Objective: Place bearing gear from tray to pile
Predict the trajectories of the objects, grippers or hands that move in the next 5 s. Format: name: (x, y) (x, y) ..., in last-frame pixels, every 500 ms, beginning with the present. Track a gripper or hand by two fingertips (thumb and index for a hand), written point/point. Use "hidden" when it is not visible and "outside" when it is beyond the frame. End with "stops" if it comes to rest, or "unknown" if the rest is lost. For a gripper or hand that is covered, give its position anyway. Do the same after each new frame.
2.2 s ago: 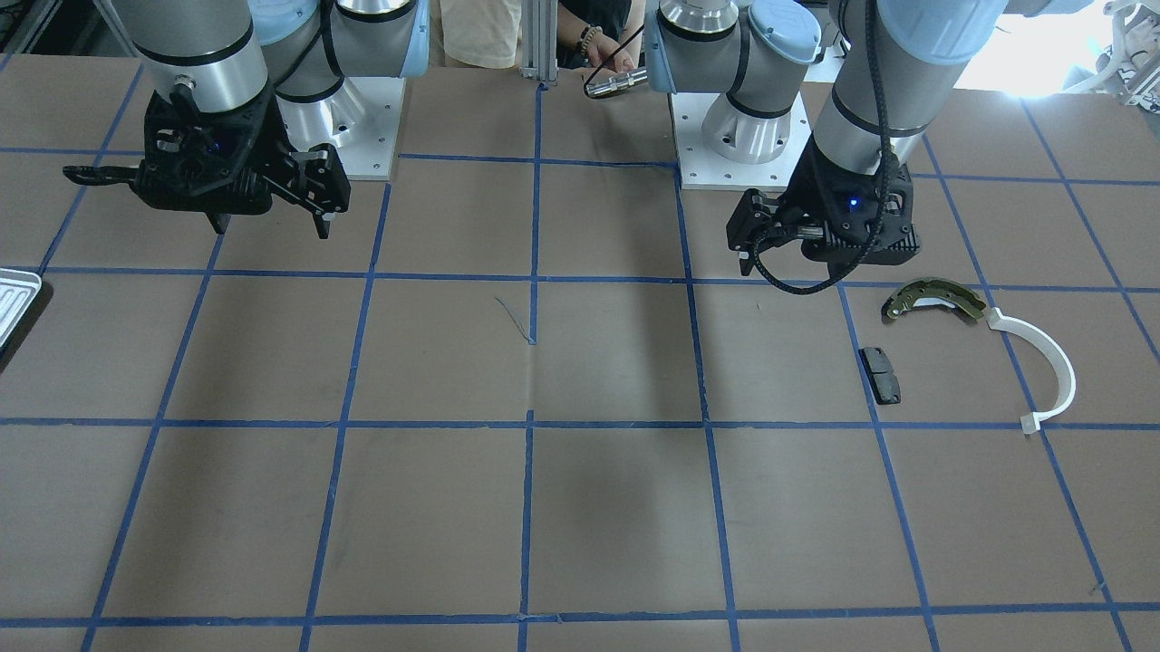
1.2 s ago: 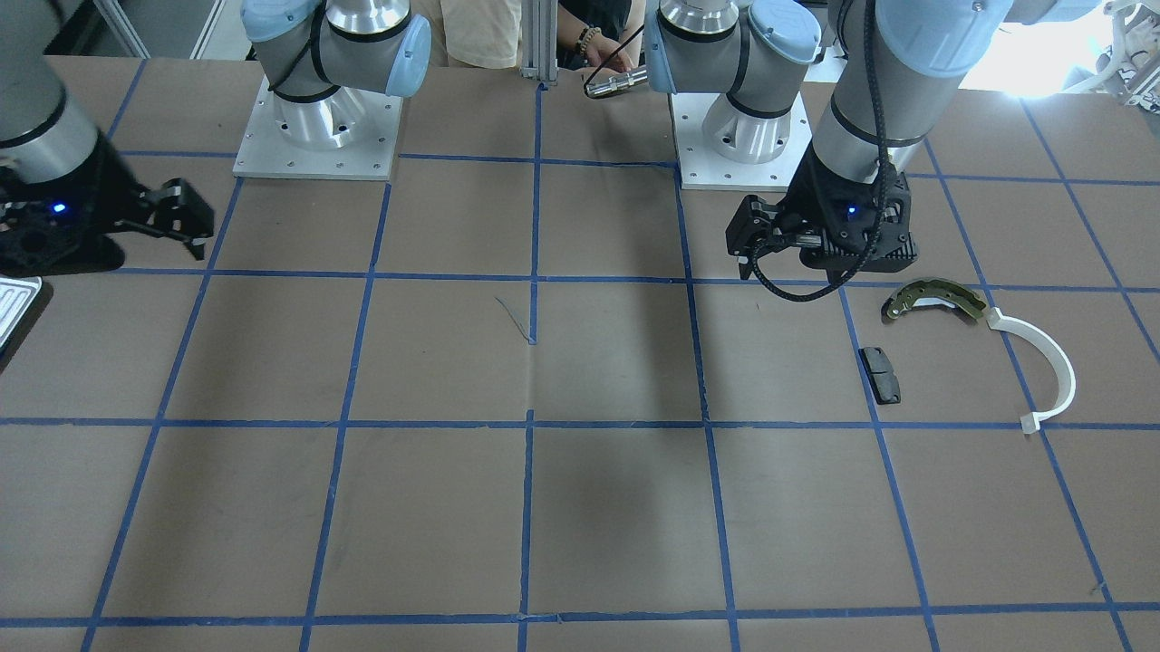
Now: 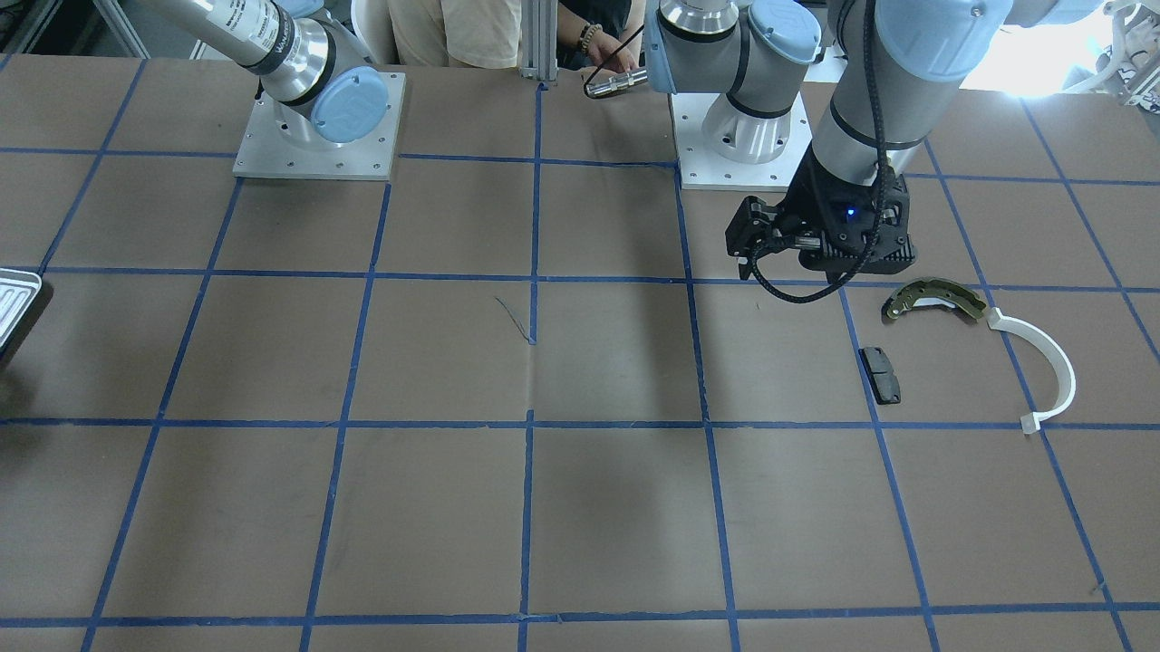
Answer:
robot's left gripper: (823, 279)/(744, 276) (823, 280)/(744, 275) (822, 280)/(743, 275) (824, 280)/(746, 275) (825, 281)/(746, 276) (825, 281)/(746, 276) (827, 276)/(747, 271) (827, 276)/(747, 271) (812, 285)/(735, 280) (732, 307)/(660, 300) (646, 313)/(581, 301)
robot's right gripper: outside outside outside outside (105, 376)/(85, 379) (347, 346)/(329, 347) (512, 330)/(496, 328) (535, 344)/(506, 337) (441, 366)/(366, 361) (206, 371)/(120, 394) outside

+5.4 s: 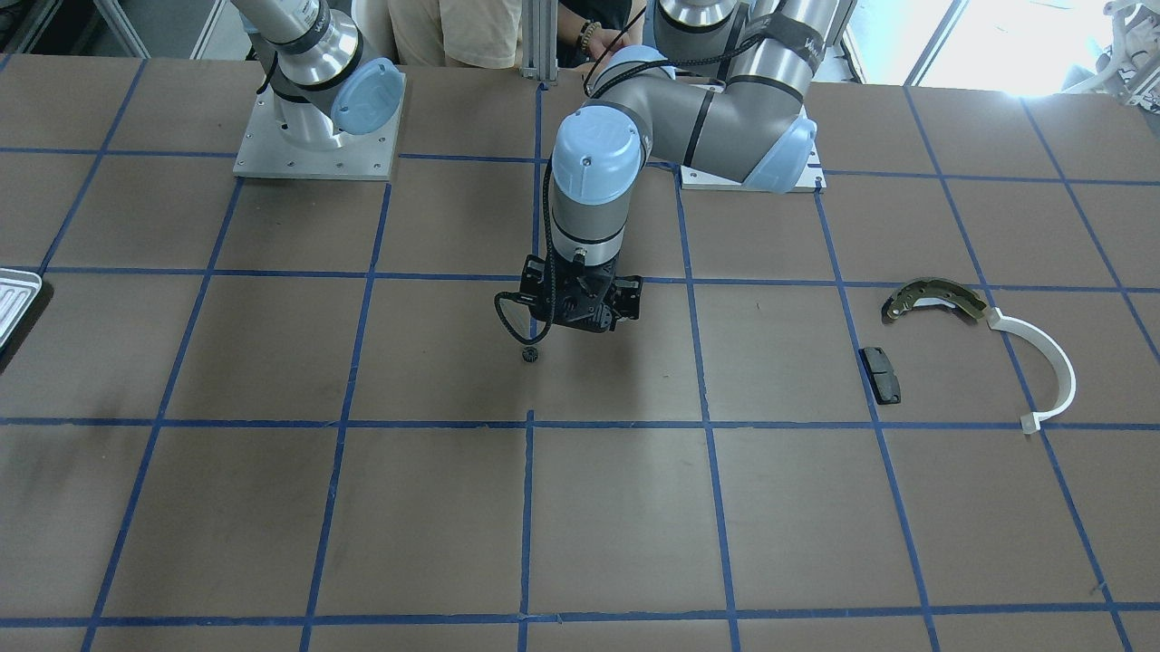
person's hand: (627, 54)/(618, 65) (632, 53)/(626, 64) (633, 54)/(627, 65) (634, 56)/(627, 67) (632, 58)/(626, 69) (630, 60)/(624, 71) (629, 62)/(623, 72) (629, 62)/(622, 72) (635, 56)/(631, 67) (645, 46)/(648, 57) (645, 45)/(648, 55)
robot's left gripper: (609, 326)/(546, 313) (582, 353)/(523, 338) (572, 363)/(516, 348) (567, 364)/(516, 349) (548, 363)/(533, 358) (566, 377)/(550, 373) (725, 417)/(706, 415) (905, 413)/(886, 412) (962, 384)/(945, 384) (955, 375)/(940, 374) (934, 372)/(920, 371)
robot's right gripper: outside outside outside outside outside outside outside (217, 372)/(200, 380) (441, 357)/(426, 361) (549, 352)/(534, 352) (549, 365)/(503, 369)

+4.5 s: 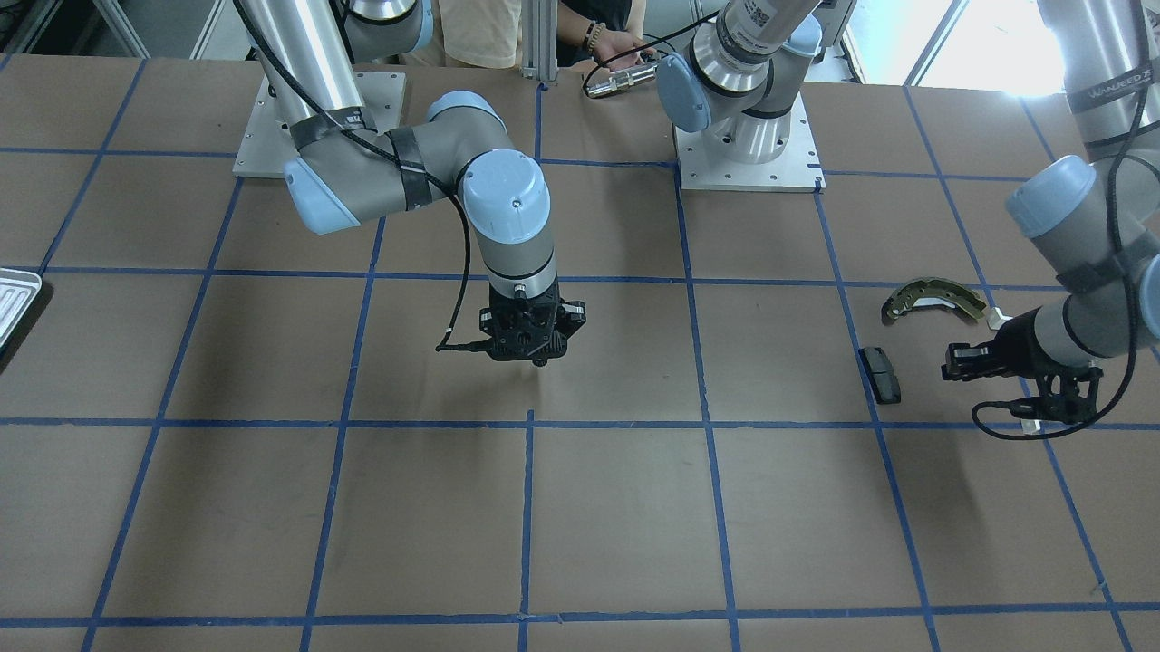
person's hand: (645, 45)/(649, 56) (644, 44)/(648, 55) (644, 44)/(647, 54) (642, 45)/(642, 54) (642, 46)/(636, 57) (640, 48)/(633, 59) (639, 49)/(631, 59) (638, 49)/(631, 60) (629, 57)/(621, 67) (620, 62)/(611, 72) (616, 54)/(608, 69)
robot's left gripper: (952, 375)/(937, 374) (933, 371)/(919, 371) (926, 365)/(911, 364) (967, 364)/(912, 363) (902, 391)/(834, 390) (726, 377)/(656, 373) (627, 358)/(561, 352) (576, 362)/(515, 352) (566, 358)/(514, 349) (549, 354)/(529, 350) (556, 361)/(540, 359)
robot's right gripper: (550, 352)/(535, 353) (545, 367)/(496, 372) (446, 364)/(368, 378) (397, 312)/(305, 332) (347, 284)/(249, 299) (329, 246)/(227, 259) (340, 241)/(246, 253) (345, 234)/(253, 246) (346, 243)/(254, 256) stops

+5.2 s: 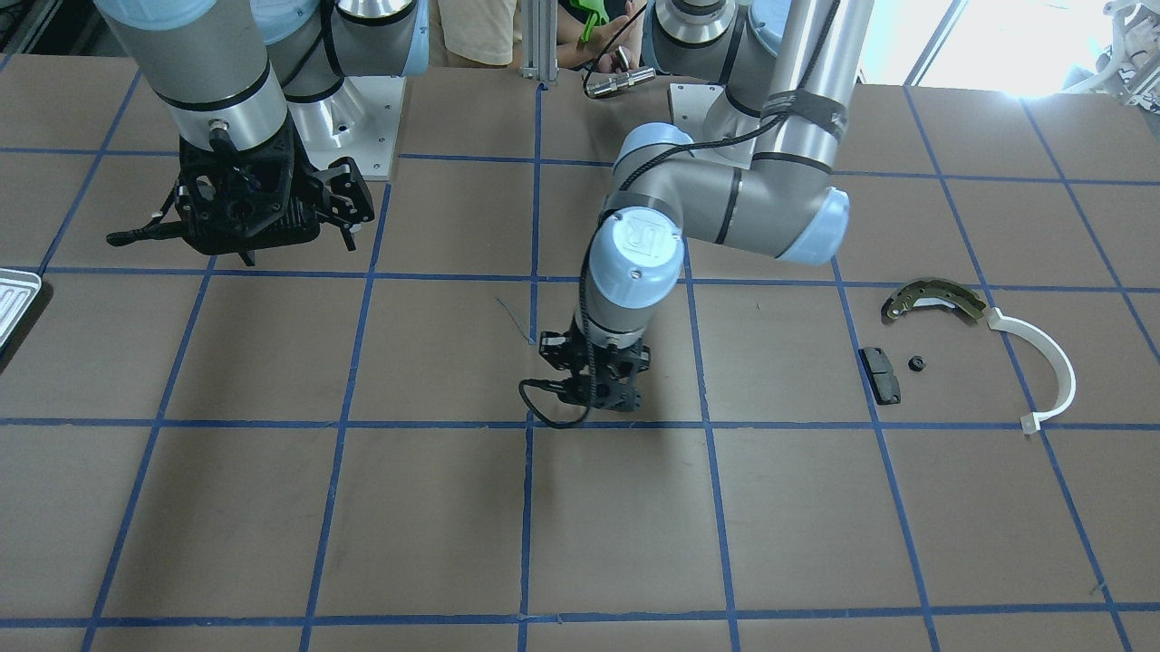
person's hand: (614, 51)/(607, 67) (604, 41)/(595, 58) (594, 32)/(582, 48) (589, 29)/(577, 46) (589, 34)/(578, 50) (591, 40)/(581, 56) (593, 47)/(583, 63) outside outside outside outside
robot's left gripper: (591, 377)/(574, 374) (779, 394)/(762, 391) (922, 373)/(906, 369) (949, 361)/(936, 358) (939, 359)/(925, 356) (940, 357)/(926, 354) (963, 358)/(922, 350) (984, 358)/(928, 348) (984, 362)/(919, 353) (911, 329)/(839, 322) (808, 278)/(729, 260)

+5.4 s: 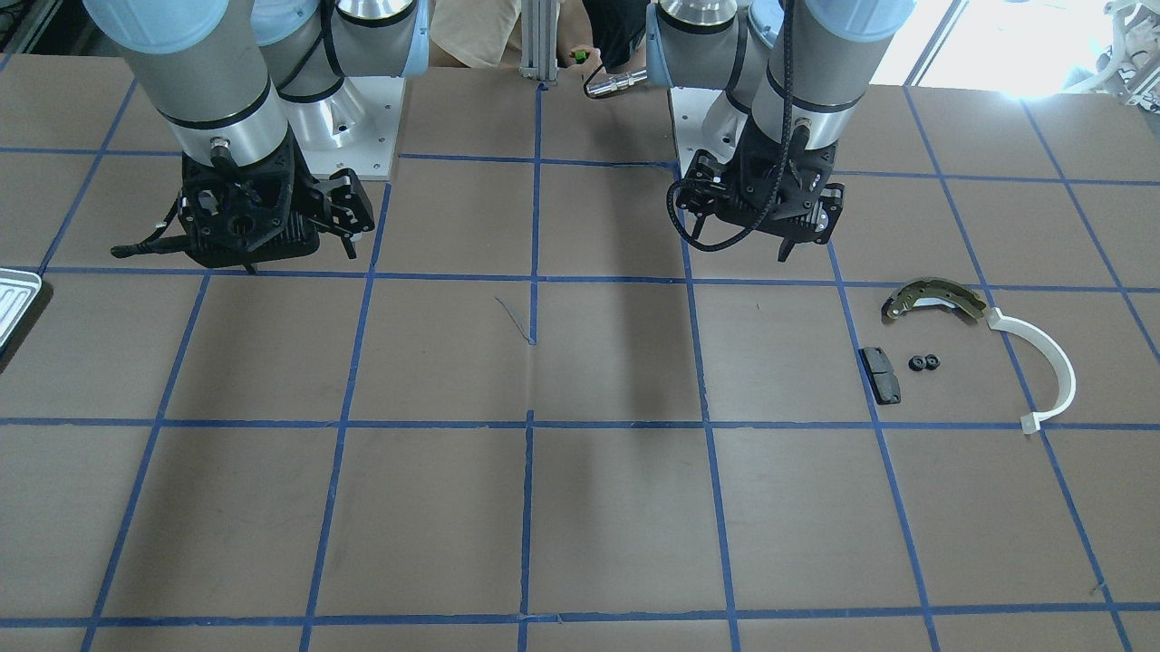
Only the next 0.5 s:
robot's left gripper: (777, 257)/(699, 236) (802, 259)/(724, 241)

